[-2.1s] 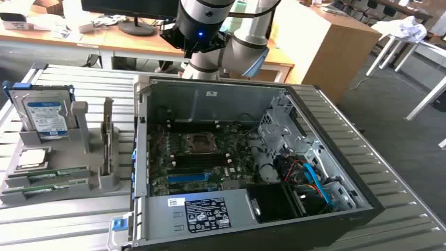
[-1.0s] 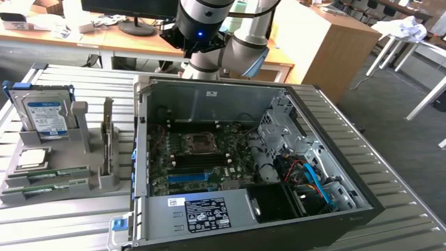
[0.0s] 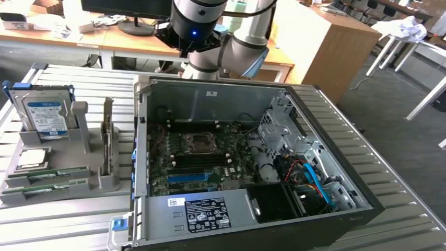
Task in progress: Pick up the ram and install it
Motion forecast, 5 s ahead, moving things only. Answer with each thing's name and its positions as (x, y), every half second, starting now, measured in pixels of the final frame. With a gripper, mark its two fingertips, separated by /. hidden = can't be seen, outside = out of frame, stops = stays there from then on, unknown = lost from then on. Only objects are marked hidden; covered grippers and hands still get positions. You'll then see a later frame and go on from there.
gripper: (184, 54)/(184, 54) (181, 54)/(181, 54) (177, 53)/(177, 53) (171, 53)/(171, 53) (164, 52)/(164, 52) (160, 52)/(160, 52) (160, 56)/(160, 56) (160, 63)/(160, 63) (160, 69)/(160, 69) (160, 76)/(160, 76) (160, 81)/(160, 81)

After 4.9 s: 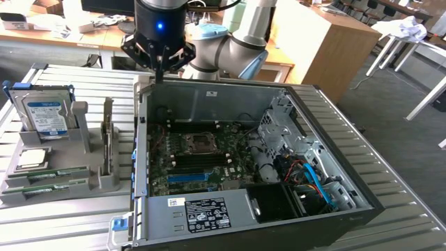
gripper: (160, 80)/(160, 80) (160, 85)/(160, 85) (160, 90)/(160, 90) (160, 96)/(160, 96) (160, 98)/(160, 98) (159, 98)/(159, 98) (156, 98)/(155, 98) (153, 98)/(153, 98) (151, 98)/(151, 98) (149, 98)/(149, 98) (147, 98)/(147, 98)

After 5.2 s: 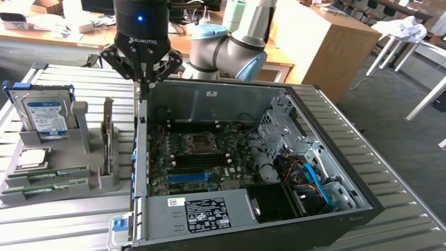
gripper: (146, 98)/(146, 98) (144, 97)/(144, 97) (142, 97)/(142, 97) (141, 97)/(140, 97) (138, 97)/(138, 97) (136, 97)/(136, 97) (134, 97)/(134, 97) (131, 97)/(131, 97) (129, 97)/(129, 97) (125, 97)/(125, 97) (122, 97)/(122, 97)

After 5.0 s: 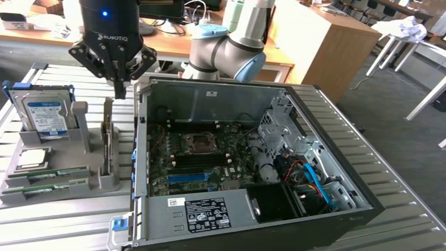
gripper: (122, 97)/(122, 97) (119, 97)/(119, 97) (116, 97)/(116, 97) (114, 96)/(114, 96) (112, 96)/(112, 96) (109, 96)/(109, 96) (104, 96)/(103, 96) (97, 96)/(97, 96) (91, 96)/(91, 96) (86, 96)/(86, 96) (79, 95)/(79, 95)

